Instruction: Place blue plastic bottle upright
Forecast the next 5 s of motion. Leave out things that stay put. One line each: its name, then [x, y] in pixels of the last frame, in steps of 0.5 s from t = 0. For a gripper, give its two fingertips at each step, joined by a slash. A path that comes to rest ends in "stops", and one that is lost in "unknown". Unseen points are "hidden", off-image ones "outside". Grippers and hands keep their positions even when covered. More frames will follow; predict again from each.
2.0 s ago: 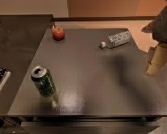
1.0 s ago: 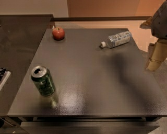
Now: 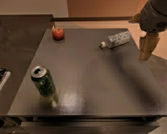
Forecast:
robot gripper: [140, 62]/[129, 22] [138, 58]/[126, 21] [137, 56]/[122, 22] [134, 56]/[119, 24] [132, 55]/[115, 26] [131, 53]/[112, 27] [131, 52]/[110, 29] [130, 51]/[109, 29] [129, 50]/[108, 30] [124, 49]/[110, 34] [121, 47]/[111, 35]

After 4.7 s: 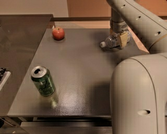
clear plastic bottle with blue label: [117, 40] [118, 39] [117, 37] [115, 33] [112, 30] [109, 28] [108, 26] [108, 26] [109, 28] [110, 31] [109, 32]
robot gripper: [122, 48]/[111, 35] [121, 47]/[112, 35] [119, 44]/[112, 33] [116, 40]/[111, 30] [112, 38]/[109, 28] [108, 35]/[106, 26] [106, 34]/[105, 25] [106, 33]/[105, 24] [107, 35]/[106, 26] [108, 37]/[107, 28] [106, 39]/[106, 29]

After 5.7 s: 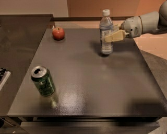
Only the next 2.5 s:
clear plastic bottle with blue label: [106, 33] [106, 35] [105, 36] [104, 37] [104, 38] [105, 38]
robot gripper: [103, 40]/[104, 31] [103, 41]/[104, 32] [101, 42]/[103, 33] [101, 43]/[102, 34] [100, 44]/[102, 34] [105, 50]/[104, 32]

